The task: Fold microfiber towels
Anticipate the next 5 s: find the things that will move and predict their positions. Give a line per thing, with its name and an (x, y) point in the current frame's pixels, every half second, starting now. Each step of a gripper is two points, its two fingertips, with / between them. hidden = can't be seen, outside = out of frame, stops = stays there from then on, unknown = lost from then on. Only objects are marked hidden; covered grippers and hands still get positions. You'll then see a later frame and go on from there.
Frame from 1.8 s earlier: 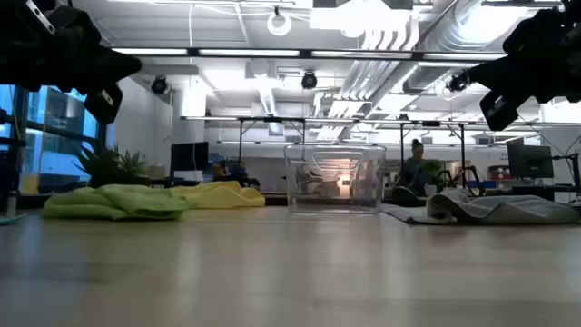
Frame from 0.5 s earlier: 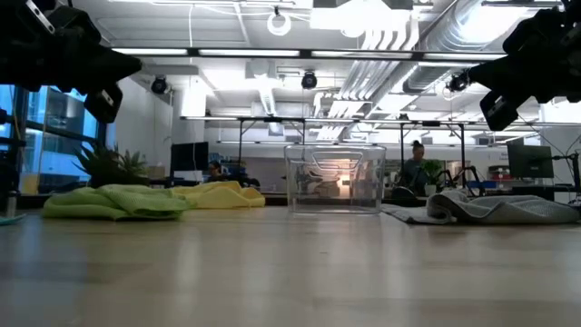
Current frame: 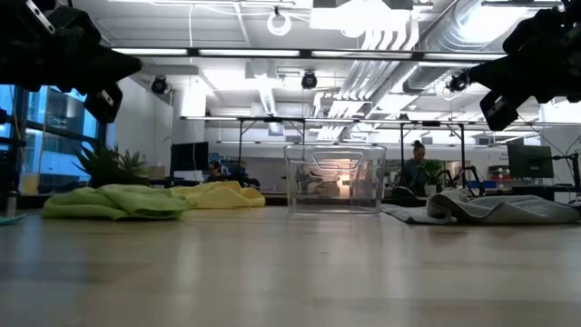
gray microfiber towel: (481, 209) (481, 209) (481, 209) (481, 209) (481, 209) (481, 209) (481, 209) (481, 209) (481, 209) (483, 200) (474, 167)
robot's left gripper: (137, 50)/(137, 50) (137, 50)/(137, 50) (137, 50)/(137, 50) (137, 50)/(137, 50) outside outside outside outside outside outside outside
robot's right gripper: (469, 76)/(469, 76) (469, 76)/(469, 76) (469, 76)/(469, 76) (473, 5)/(473, 5) outside (407, 9)/(408, 11) (496, 145)/(520, 148) (509, 195)/(529, 195) (519, 212)/(531, 212) (520, 196)/(520, 196) (479, 81)/(479, 81)

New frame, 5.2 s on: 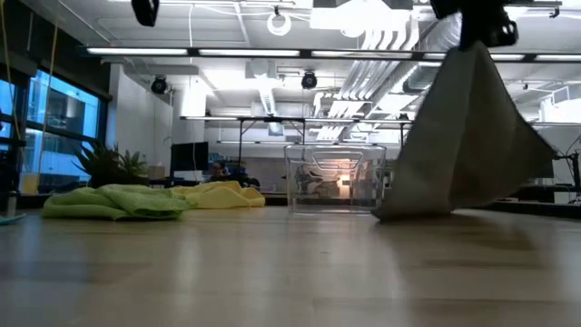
gray microfiber towel: (463, 147) (427, 127) (421, 127) (419, 126) (417, 126) (415, 126) (413, 127) (336, 102) (310, 91) (330, 107) (325, 126)
robot's left gripper: outside (247, 42)/(246, 15) (258, 128)/(250, 114) (268, 170)/(260, 167) (278, 170)/(282, 177) (294, 173)/(297, 179) (291, 158)/(291, 158) (213, 18)/(213, 18) outside (197, 11)/(197, 11) (191, 14)/(191, 14)
robot's right gripper: (463, 48)/(463, 48) outside outside outside outside outside outside outside outside (435, 29)/(435, 29) (434, 35)/(434, 35)

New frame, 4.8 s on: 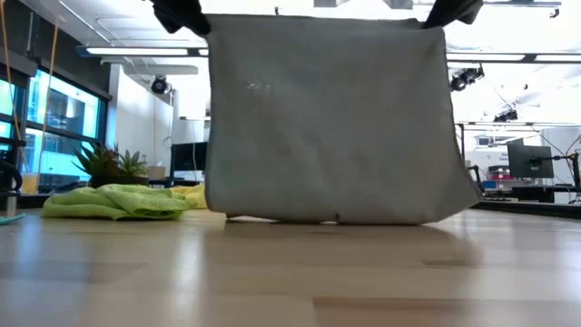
gray microfiber towel: (333, 121) (313, 134) (334, 162) (355, 180) (372, 196) (363, 202) (360, 202) (367, 213) (369, 221) stops
robot's left gripper: (204, 15)/(204, 15) (156, 34)/(156, 34) (96, 79)/(96, 79) (147, 82)/(147, 82) (218, 122)/(218, 122) (216, 145)/(216, 145) (223, 144)/(223, 144) (225, 144)/(224, 144) (202, 150)/(200, 152) (207, 91)/(205, 78) (195, 58)/(190, 31)
robot's right gripper: (429, 32)/(429, 32) (460, 62)/(460, 62) (548, 99)/(547, 99) (543, 115)/(543, 115) (480, 143)/(480, 143) (475, 183)/(475, 183) (463, 185)/(463, 185) (460, 184)/(460, 184) (475, 177)/(488, 172) (520, 147)/(544, 149) (527, 145)/(574, 172)

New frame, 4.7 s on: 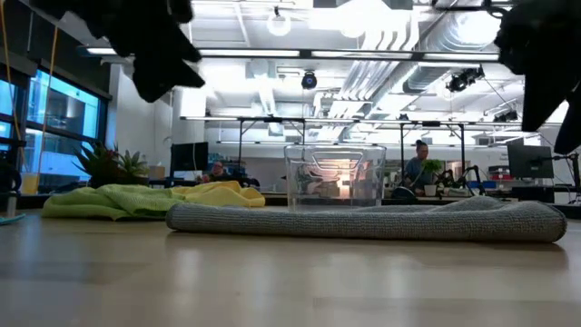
gray microfiber towel: (368, 222) (368, 222) (368, 222) (368, 222) (368, 222) (384, 221) (445, 216) (493, 209) (487, 195) (457, 192) (428, 183)
robot's left gripper: (200, 66)/(197, 42) (197, 65)/(193, 40) (198, 70)/(194, 46) (198, 72)/(195, 49) (198, 77)/(196, 55) (199, 76)/(196, 55) (199, 76)/(196, 55) (199, 76)/(197, 55) (201, 79)/(201, 59) (202, 80)/(202, 60) (211, 148)/(212, 134)
robot's right gripper: (524, 132)/(557, 152) (507, 155)/(556, 184) (473, 209)/(526, 236) (451, 212)/(505, 239) (468, 225)/(504, 241) (486, 234)/(492, 236) (550, 225)/(550, 225) outside (481, 166)/(481, 166) (436, 164)/(436, 164) (389, 124)/(389, 124)

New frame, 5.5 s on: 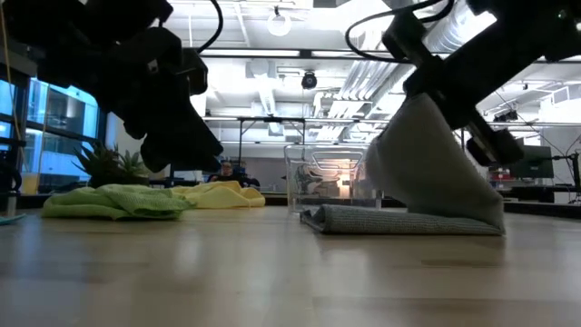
gray microfiber towel: (419, 184) (412, 191) (402, 213) (402, 213) (402, 213) (402, 213) (402, 213) (402, 213) (399, 210) (418, 209) (464, 171)
robot's left gripper: (218, 154)/(219, 138) (218, 154)/(219, 139) (218, 155)/(219, 139) (218, 154)/(220, 137) (228, 131)/(227, 106) (226, 119)/(223, 91) (233, 33)/outside (230, 39)/(227, 8) (224, 53)/(220, 25) (222, 57)/(219, 30) (224, 60)/(223, 34)
robot's right gripper: (377, 142)/(377, 142) (364, 159)/(366, 162) (332, 107)/(349, 140) (375, 85)/(394, 118) (471, 146)/(495, 162) (453, 133)/(485, 171) (421, 190)/(459, 217) (402, 215)/(446, 238) (430, 234)/(440, 238) (448, 224)/(448, 224) (469, 138)/(469, 138)

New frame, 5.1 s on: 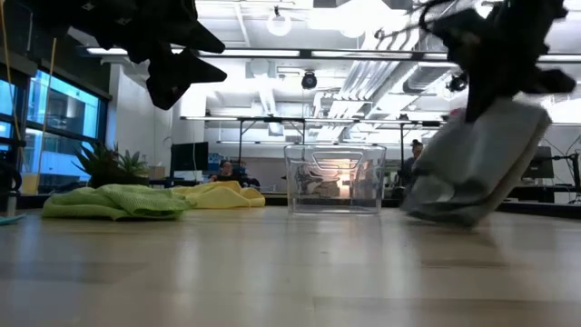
gray microfiber towel: (474, 163) (451, 75) (364, 98) (325, 153) (330, 174) (311, 165) (311, 143) (313, 137) (319, 158) (339, 175) (331, 180)
robot's left gripper: (225, 60)/(223, 34) (234, 48)/(234, 21) outside outside outside outside outside outside outside outside outside
robot's right gripper: (471, 121)/(471, 121) (449, 41)/(449, 41) (367, 70)/(367, 70) (329, 139)/(329, 139) (341, 152)/(341, 152) (310, 137)/(310, 137) (316, 112)/(316, 112) (325, 106)/(325, 106) (328, 130)/(328, 130) (346, 156)/(346, 156) (333, 167)/(333, 167)

